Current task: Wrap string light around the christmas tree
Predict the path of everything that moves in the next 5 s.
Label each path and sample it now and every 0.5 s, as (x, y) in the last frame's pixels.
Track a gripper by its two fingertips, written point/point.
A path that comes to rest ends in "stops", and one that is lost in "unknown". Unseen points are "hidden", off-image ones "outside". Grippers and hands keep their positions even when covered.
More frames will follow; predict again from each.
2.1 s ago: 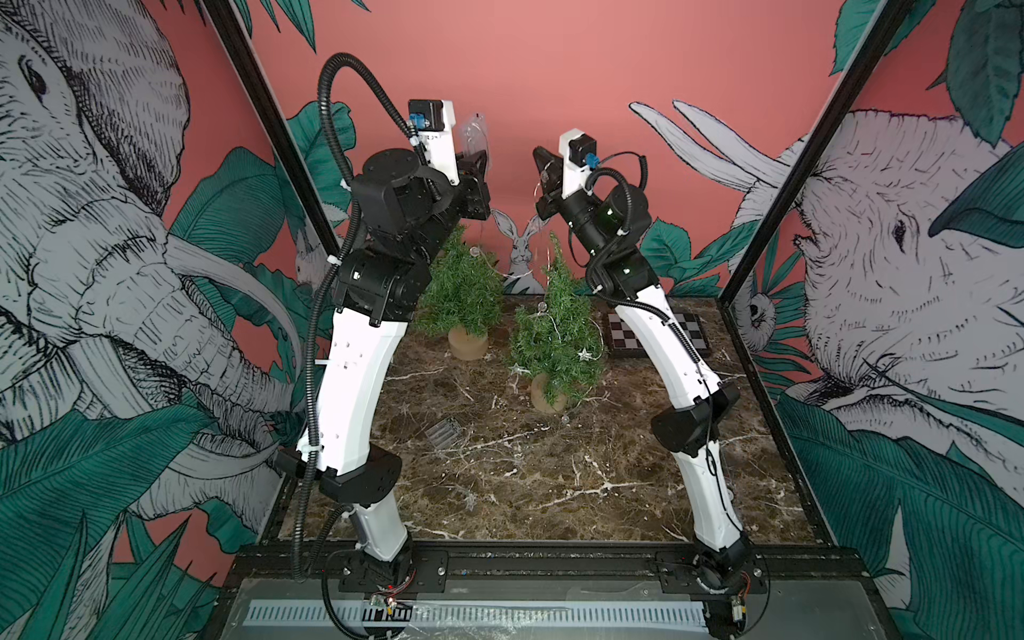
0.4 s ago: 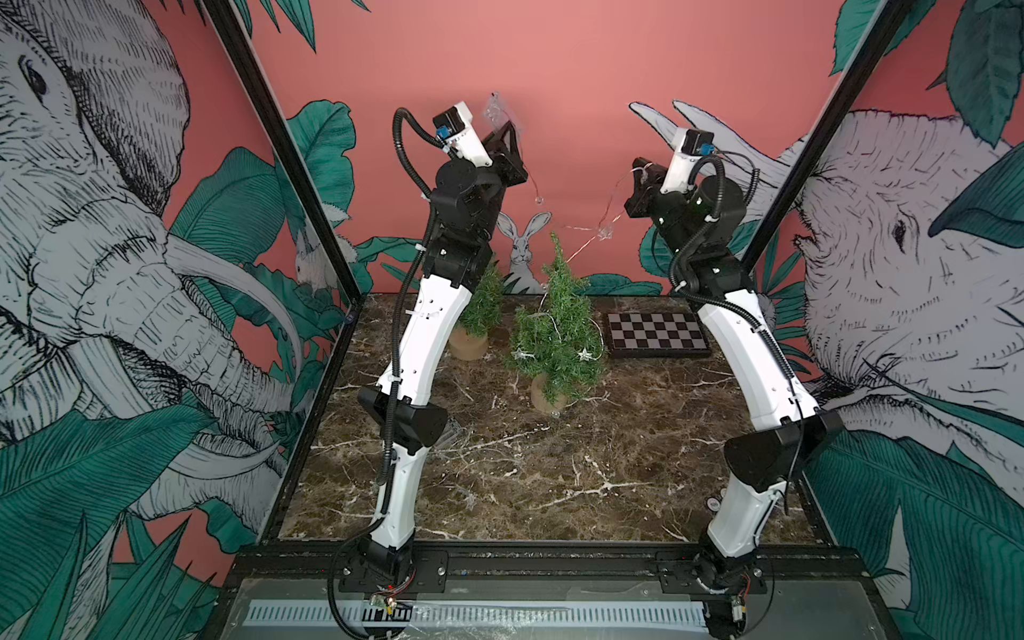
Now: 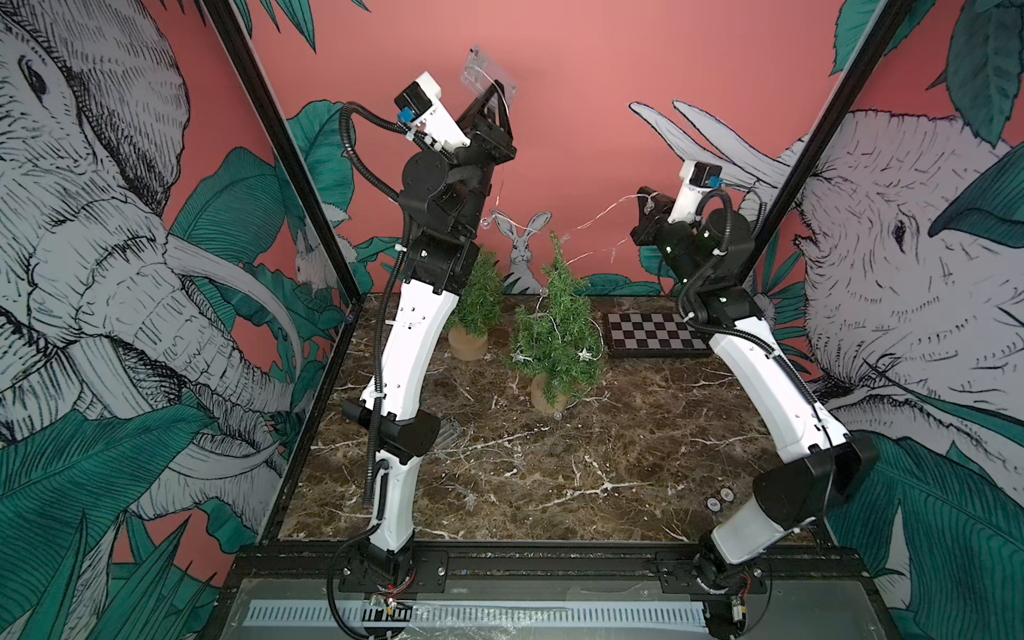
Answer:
clear battery box: (488, 78) (514, 76) (546, 64) (588, 72) (658, 110) (659, 164) (634, 154) (640, 148) (646, 152) (634, 148) (585, 177)
star string light: (560, 288) (563, 294) (566, 296) (569, 303) (575, 310) (579, 322) stops
left gripper: (491, 86)/(501, 85) (519, 84)/(527, 84) (551, 74)/(559, 76) (593, 84)/(602, 88) (661, 122)/(669, 130) (662, 173)/(669, 178) (637, 160)/(644, 166) (642, 152)/(648, 159) (648, 157)/(655, 164) (637, 155)/(643, 162) (589, 186)/(596, 193)
right gripper: (640, 192)/(645, 189) (648, 227)/(653, 224) (641, 271)/(646, 268) (625, 309)/(629, 305) (611, 327)/(618, 323) (609, 337)/(625, 326) (614, 359)/(633, 348) (617, 330)/(642, 321) (614, 274)/(641, 267) (622, 229)/(650, 229) (619, 235)/(649, 229)

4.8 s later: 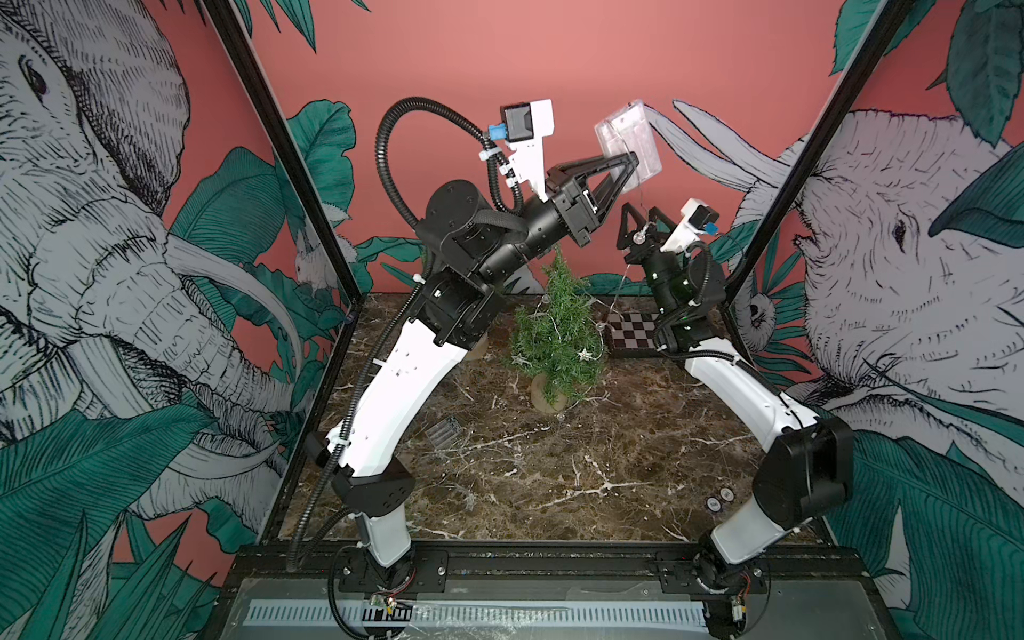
clear battery box: (627, 146) (538, 214) (472, 227) (426, 227) (450, 185) (508, 176) (544, 183) (573, 195) (579, 202) stops
star string light: (579, 314) (567, 327) (549, 331) (527, 336) (531, 332) (547, 331) (554, 331) stops
left gripper: (630, 154)/(637, 162) (541, 223)/(549, 230) (475, 238)/(485, 241) (429, 239)/(440, 238) (452, 198)/(462, 196) (509, 186)/(517, 188) (544, 191)/(551, 194) (571, 202)/(578, 206) (576, 208)/(582, 213) stops
right gripper: (626, 205)/(654, 208) (612, 269)/(644, 252) (578, 329)/(610, 307) (547, 376)/(578, 353) (565, 373)/(597, 348) (594, 313)/(635, 287) (602, 267)/(638, 250) (606, 237)/(634, 226) (590, 229)/(610, 214) (587, 221)/(602, 208) (584, 216)/(596, 205)

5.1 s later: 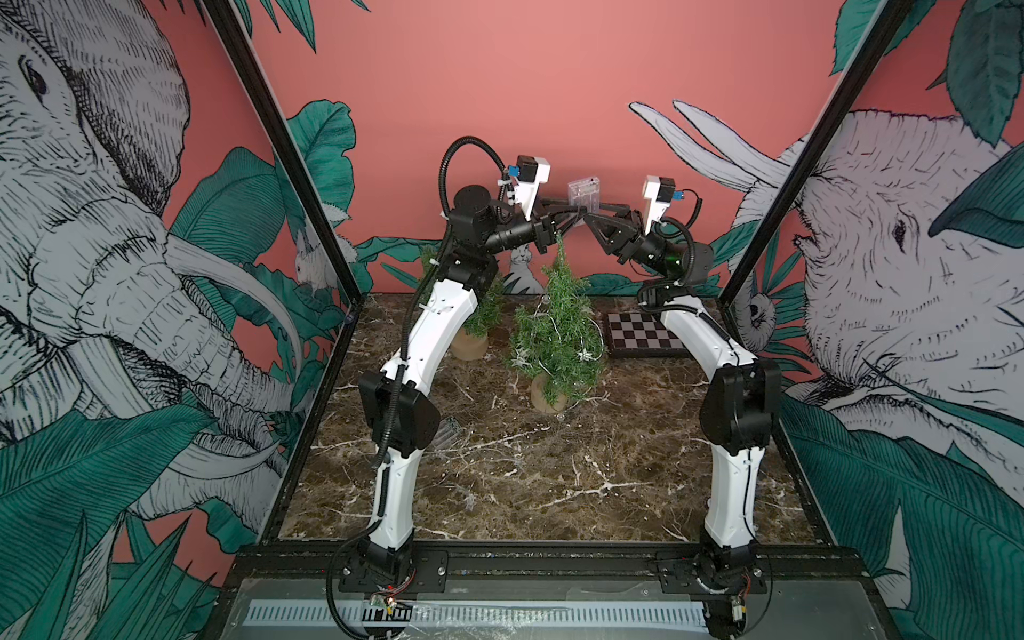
clear battery box: (584, 198) (586, 202) (581, 206) (580, 203) (578, 225) (600, 248) (634, 279) (644, 322) (634, 360) (622, 386) (614, 396)
left gripper: (579, 205)/(586, 211) (581, 208)/(587, 213) (565, 192)/(579, 222) (554, 207)/(574, 228) (540, 218)/(563, 231) (511, 216)/(535, 217) (496, 227)/(531, 235) (508, 263)/(541, 283) (522, 282)/(547, 302) (530, 282)/(551, 298) (530, 278)/(553, 290)
right gripper: (584, 216)/(595, 206) (586, 216)/(594, 211) (584, 224)/(590, 219) (584, 219)/(589, 215) (582, 237)/(587, 233) (602, 260)/(608, 255) (635, 292)/(641, 287) (646, 336)/(653, 331) (638, 372)/(645, 367) (627, 396)/(634, 391) (619, 406)/(626, 401)

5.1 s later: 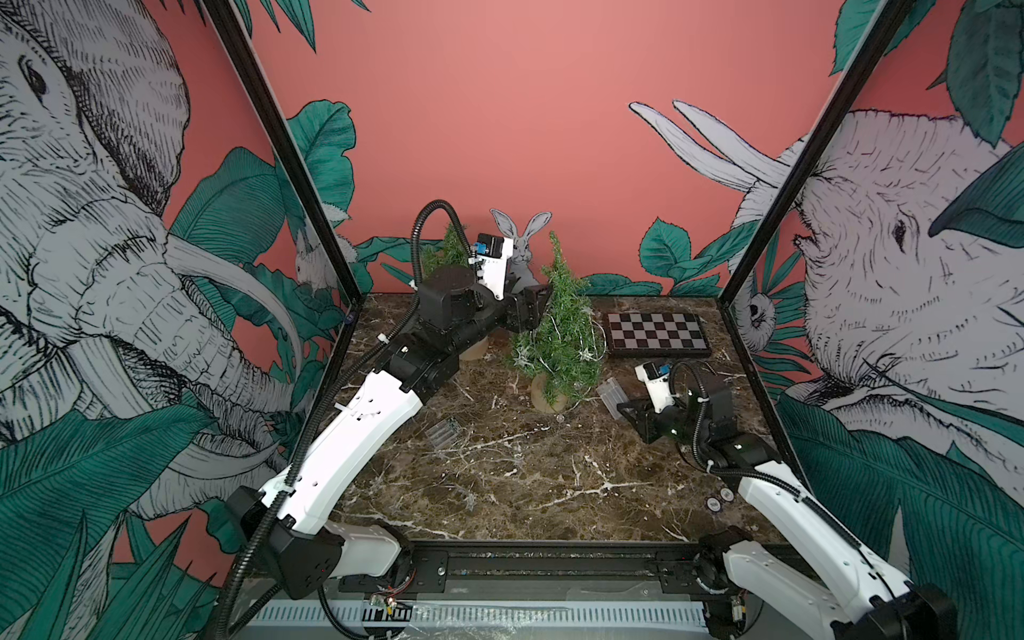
clear battery box: (613, 398) (606, 398) (593, 389) (591, 389) (590, 389) (590, 389) (587, 386) (586, 370) (587, 342) (595, 322) (602, 320)
star string light: (563, 344) (561, 344) (560, 344) (559, 344) (558, 344) (557, 343) (557, 339) (552, 330) (550, 304) (562, 280) (572, 276)
pointed small christmas tree: (557, 338) (557, 338) (557, 338) (557, 338) (557, 338) (557, 338) (558, 336) (554, 326) (552, 299) (563, 274) (573, 271)
left gripper: (530, 277)/(554, 288) (529, 277)/(553, 288) (520, 284)/(545, 294) (480, 317)/(511, 326) (445, 353)/(480, 359) (445, 357)/(478, 362) (446, 354)/(481, 359) (456, 350)/(488, 357) (458, 346)/(488, 349) (451, 347)/(482, 350) (443, 346)/(474, 349)
right gripper: (618, 408)/(624, 403) (610, 412)/(620, 406) (605, 394)/(630, 381) (609, 314)/(638, 292) (549, 293)/(583, 270) (548, 288)/(570, 275) (553, 281)/(564, 275) (549, 272)/(557, 269) (547, 256)/(555, 253) (562, 234)/(570, 230) (569, 231)/(577, 228)

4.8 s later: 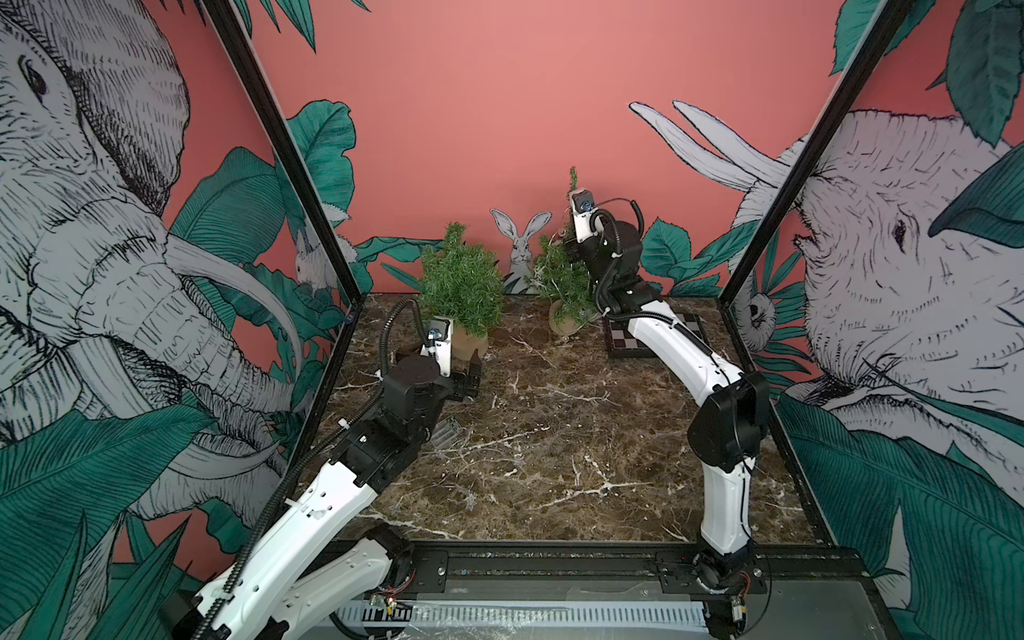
bushy small christmas tree: (461, 293) (461, 293) (461, 293) (461, 293) (461, 293) (461, 293) (461, 293) (462, 293) (463, 293) (463, 297) (482, 310)
left gripper: (446, 346)/(477, 349) (438, 347)/(469, 349) (427, 348)/(458, 350) (421, 356)/(455, 357) (432, 358)/(464, 365) (451, 336)/(482, 346) (459, 287)/(491, 292) (455, 248)/(480, 249) (454, 235)/(469, 234) (452, 237)/(461, 237) (468, 247)/(477, 248)
right gripper: (568, 230)/(576, 227) (569, 233)/(577, 230) (571, 232)/(587, 228) (577, 230)/(602, 225) (605, 269)/(641, 260) (616, 346)/(650, 335) (607, 398)/(634, 389) (607, 401)/(636, 393) (601, 405)/(628, 396) stops

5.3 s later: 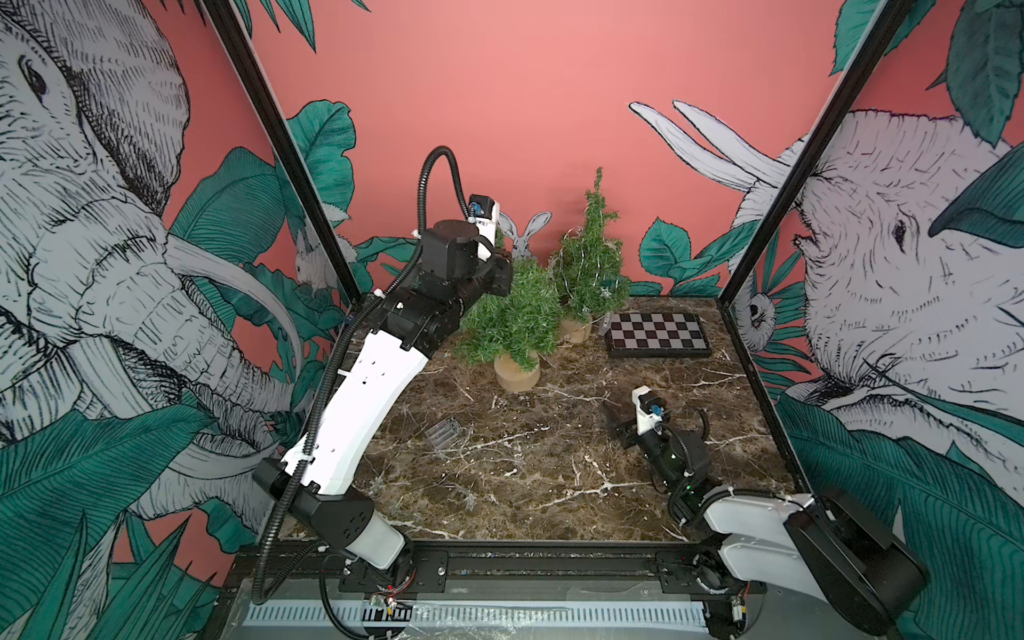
bushy small christmas tree: (510, 318) (538, 350) (539, 369) (533, 366) stops
left gripper: (498, 254)/(507, 258) (544, 299)/(554, 304) (542, 324)/(552, 329) (530, 331)/(544, 338) (487, 331)/(520, 341) (416, 345)/(457, 350) (384, 419)/(416, 414) (441, 433)/(467, 446) (437, 419)/(460, 430) (432, 419)/(453, 429) (434, 421)/(451, 429)

